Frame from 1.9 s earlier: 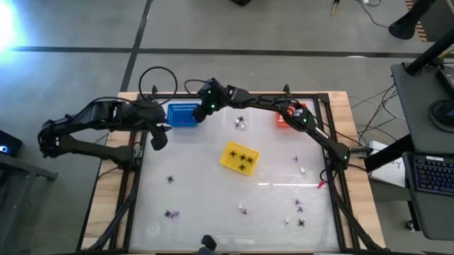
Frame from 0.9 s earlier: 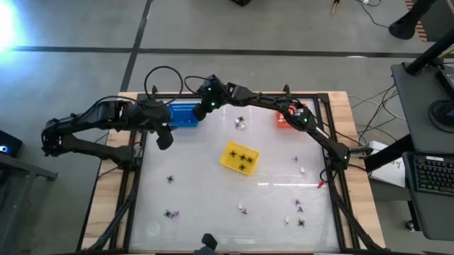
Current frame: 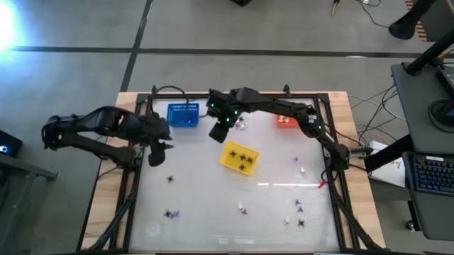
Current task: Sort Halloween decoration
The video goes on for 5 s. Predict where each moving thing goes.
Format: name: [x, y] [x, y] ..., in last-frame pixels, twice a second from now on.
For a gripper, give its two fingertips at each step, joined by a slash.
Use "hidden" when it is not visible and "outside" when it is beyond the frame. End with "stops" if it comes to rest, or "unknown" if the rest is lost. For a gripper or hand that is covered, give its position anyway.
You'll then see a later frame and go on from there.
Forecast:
robot's left gripper: [171, 141]/[172, 147] [163, 163]/[163, 169] [156, 165]/[156, 171] [162, 168]/[163, 175] [167, 174]/[168, 181] [169, 175]/[169, 182] [170, 174]/[171, 179] [171, 176]/[171, 176] [173, 178]/[173, 178] [184, 176]/[184, 176] [200, 161]/[200, 161]
robot's right gripper: [218, 134]/[220, 131] [221, 150]/[223, 147] [230, 153]/[232, 150] [233, 159]/[235, 156] [237, 160]/[240, 157] [237, 160]/[240, 157] [238, 161]/[240, 158] [238, 162]/[240, 159] [238, 162]/[241, 159] [246, 157]/[248, 155] [247, 156]/[249, 153]

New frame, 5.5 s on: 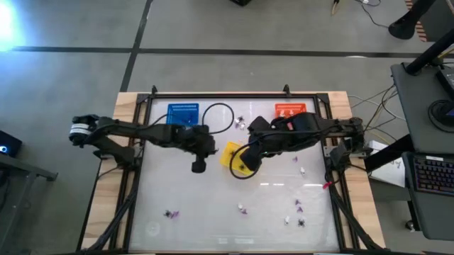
black toy spider: hidden [225, 155] [228, 153] [233, 162] stops
robot's left gripper: [215, 153]/[215, 153] [223, 155]/[223, 155] [227, 155]/[227, 156] [226, 151]/[226, 154] [207, 136]/[206, 139] [189, 129]/[189, 132] [176, 124]/[176, 127] [174, 123]/[174, 126] [170, 124]/[170, 127] stops
robot's right gripper: [251, 146]/[254, 143] [255, 137]/[257, 135] [255, 134]/[257, 131] [256, 127]/[259, 124] [256, 131]/[258, 128] [260, 147]/[262, 144] [268, 161]/[271, 158] [272, 161]/[276, 158] [289, 168]/[295, 164] [295, 172]/[301, 168] [299, 174]/[305, 172]

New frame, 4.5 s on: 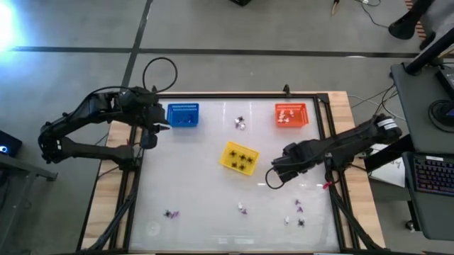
robot's left gripper: [169, 125]/[169, 128] [170, 125]/[170, 128] [171, 125]/[171, 128] [171, 125]/[171, 128] [171, 125]/[171, 128] [171, 125]/[171, 128] [171, 125]/[171, 128] [171, 122]/[172, 125] [172, 122]/[172, 125] [174, 124]/[175, 126] [180, 129]/[181, 134]
robot's right gripper: [295, 172]/[301, 168] [299, 174]/[305, 172] [300, 175]/[307, 173] [303, 174]/[303, 173] [298, 166]/[299, 166] [294, 151]/[295, 151] [292, 131]/[292, 131] [296, 120]/[296, 120] [293, 114]/[296, 114] [292, 112]/[298, 111] [287, 92]/[292, 91]

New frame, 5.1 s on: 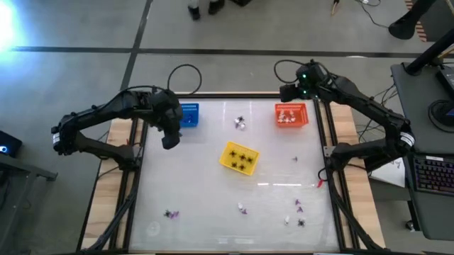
black toy spider: [167, 213] [167, 213] [167, 213] [167, 213] hidden hidden hidden hidden hidden [201, 170] [210, 161]
robot's left gripper: [180, 129]/[181, 135] [172, 157]/[173, 165] [167, 182]/[165, 190] [165, 203]/[162, 211] [170, 210]/[167, 219] [169, 207]/[166, 215] [169, 209]/[167, 216] [167, 213]/[167, 213] [169, 205]/[169, 205] [192, 179]/[192, 179] [212, 157]/[212, 157]
robot's right gripper: [287, 91]/[292, 90] [289, 94]/[294, 92] [283, 102]/[288, 101] [274, 108]/[279, 107] [270, 112]/[274, 111] stops

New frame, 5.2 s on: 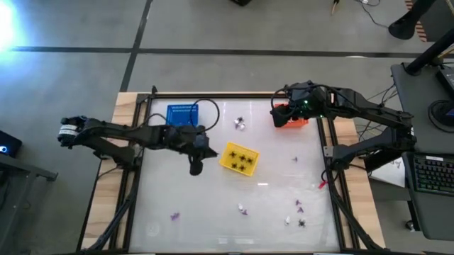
black toy spider: [216, 155] [225, 153] [231, 154] stops
robot's left gripper: [217, 156]/[217, 156] [229, 152]/[229, 152] [232, 151]/[232, 152] [228, 142]/[228, 145] [209, 134]/[209, 137] [200, 130]/[200, 133] [196, 132]/[196, 136] stops
robot's right gripper: [270, 113]/[275, 111] [271, 111]/[276, 109] [271, 111]/[275, 108] [271, 109]/[276, 106] [257, 119]/[261, 114] [245, 127]/[246, 121] [243, 124]/[242, 119] [244, 127]/[242, 123] [243, 129]/[241, 125] stops

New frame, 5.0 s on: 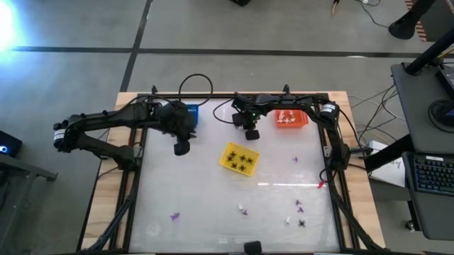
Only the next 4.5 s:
robot's left gripper: [195, 133]/[196, 136] [194, 133]/[195, 137] [192, 135]/[192, 138] [187, 136]/[187, 140] [182, 135]/[182, 138] [181, 134]/[181, 137] [181, 134]/[181, 137] [181, 134]/[181, 137] [183, 132]/[183, 136] [186, 130]/[186, 134]
robot's right gripper: [244, 127]/[244, 127] [251, 122]/[251, 122] [264, 120]/[264, 120] [273, 115]/[273, 114] [280, 108]/[280, 108] [283, 112]/[283, 112] [283, 114]/[283, 114] [284, 112]/[287, 110] [272, 119]/[275, 119] [271, 125]/[273, 124]

